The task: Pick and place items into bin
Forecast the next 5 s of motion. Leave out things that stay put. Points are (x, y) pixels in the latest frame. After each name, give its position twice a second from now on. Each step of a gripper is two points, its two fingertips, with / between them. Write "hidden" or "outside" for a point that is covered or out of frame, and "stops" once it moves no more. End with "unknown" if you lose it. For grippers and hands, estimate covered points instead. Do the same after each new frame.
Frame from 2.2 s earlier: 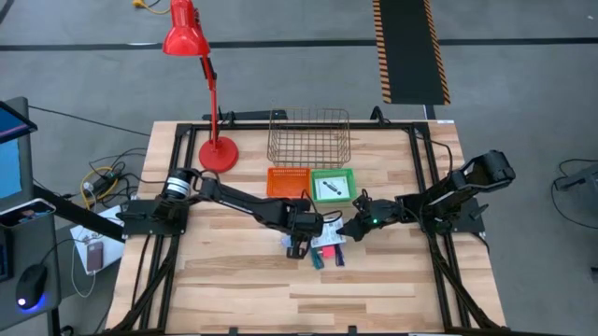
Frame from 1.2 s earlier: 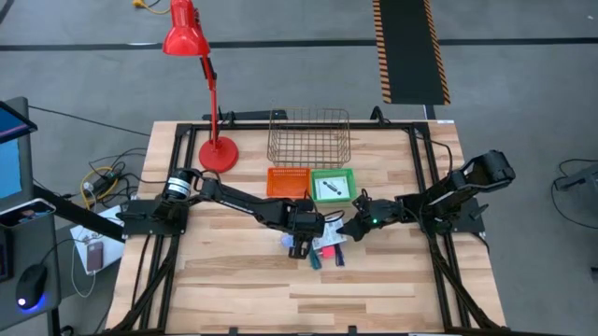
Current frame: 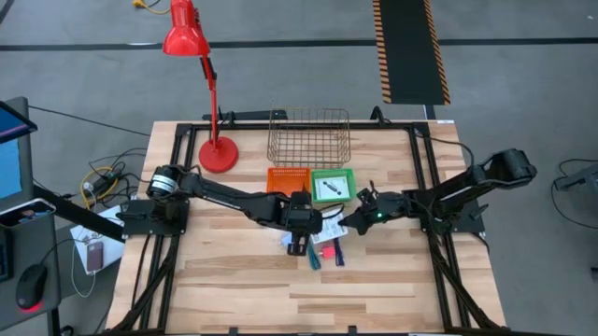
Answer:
white labeled packet: (328, 226) (331, 200) (333, 192) (335, 185) (337, 179) (339, 180) (338, 180) (337, 180) (335, 184) stops
robot's left gripper: (312, 227)/(312, 227) (307, 214)/(307, 214) (303, 210)/(303, 210) (304, 210)/(304, 210) (304, 211)/(304, 211) (304, 211)/(304, 211) (304, 211)/(304, 211) (304, 211)/(304, 211) (303, 211)/(303, 211) (303, 213)/(303, 213) (296, 226)/(296, 226)
robot's right gripper: (338, 222)/(338, 221) (343, 196)/(344, 195) (348, 178)/(348, 178) (348, 178)/(349, 178) (347, 177)/(348, 176) (347, 176)/(348, 176) (347, 176)/(349, 175) (346, 175)/(348, 173) (346, 176)/(349, 175) (345, 175)/(347, 173) (344, 189)/(344, 186)

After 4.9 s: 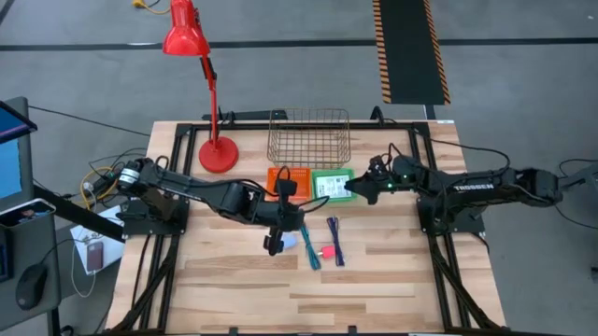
robot's left gripper: (298, 218)/(298, 218) (286, 235)/(286, 235) (264, 201)/(264, 201) (244, 192)/(244, 192) (238, 192)/(238, 192) stops
robot's right gripper: (344, 186)/(345, 183) (344, 195)/(344, 191) (344, 211)/(344, 206) (346, 220)/(347, 216) (338, 218)/(342, 212) (332, 232)/(338, 228) (330, 239)/(337, 235) (330, 240)/(338, 236) (336, 238)/(336, 237) (331, 231)/(332, 230) (321, 174)/(321, 174)

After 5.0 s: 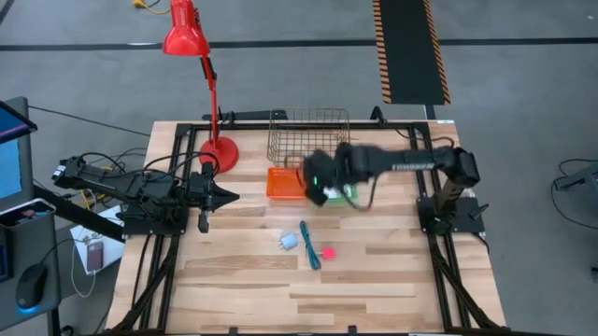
purple bundled cable: hidden hidden (313, 119) (312, 125) (310, 135) (307, 145) stops
robot's left gripper: (240, 196)/(240, 196) (240, 195)/(240, 195) (240, 195)/(240, 195) (240, 195)/(240, 195) (240, 196)/(240, 196) (240, 196)/(240, 197) (239, 199)/(239, 199) (238, 212)/(238, 212) (241, 222)/(241, 222) stops
robot's right gripper: (321, 174)/(321, 174) (323, 125)/(323, 125) (317, 123)/(317, 122) (310, 124)/(311, 120) (307, 141)/(309, 136) (303, 184)/(306, 178) (300, 213)/(308, 204) (299, 230)/(308, 223) (304, 250)/(313, 243) (306, 247)/(309, 244) (303, 243)/(303, 243)

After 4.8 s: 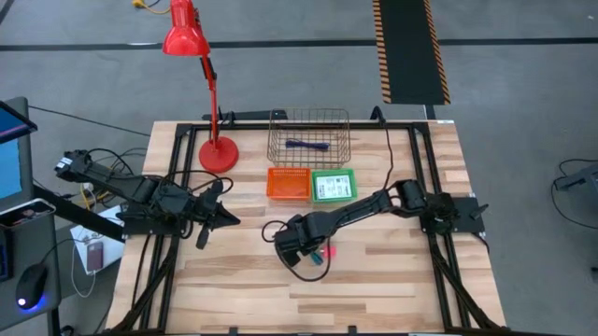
teal bundled cable: (306, 244) (303, 232) (299, 187) (305, 144) (310, 129) (307, 146) (305, 155) stops
robot's left gripper: (241, 222)/(241, 222) (241, 222)/(241, 222) (241, 222)/(241, 222) (243, 217)/(243, 217) (244, 212)/(244, 212) (244, 199)/(244, 199) (244, 199)/(244, 199) (245, 201)/(245, 201) (258, 208)/(258, 208) (260, 210)/(260, 210) (260, 215)/(260, 215)
robot's right gripper: (305, 245)/(305, 244) (305, 232)/(305, 232) (302, 184)/(302, 184) (305, 142)/(305, 141) (311, 128)/(312, 126) (316, 136)/(318, 131) (310, 173)/(311, 167) (308, 212)/(307, 204) (312, 244)/(312, 229) (325, 255)/(324, 242) (341, 248)/(343, 235)

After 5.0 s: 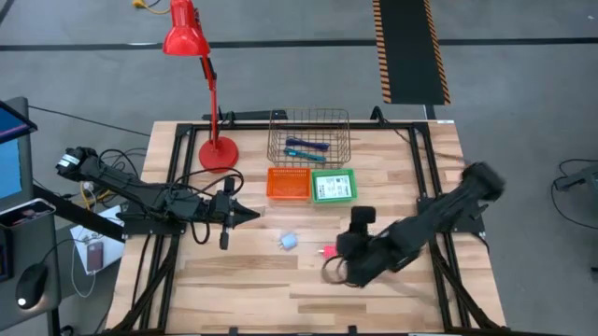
robot's right gripper: (341, 248)/(343, 235) (347, 233)/(348, 222) (340, 251)/(341, 241) (343, 252)/(345, 241) (340, 254)/(343, 243) (341, 257)/(342, 246) (337, 261)/(337, 250) (335, 260)/(335, 247) (331, 258)/(331, 246) stops

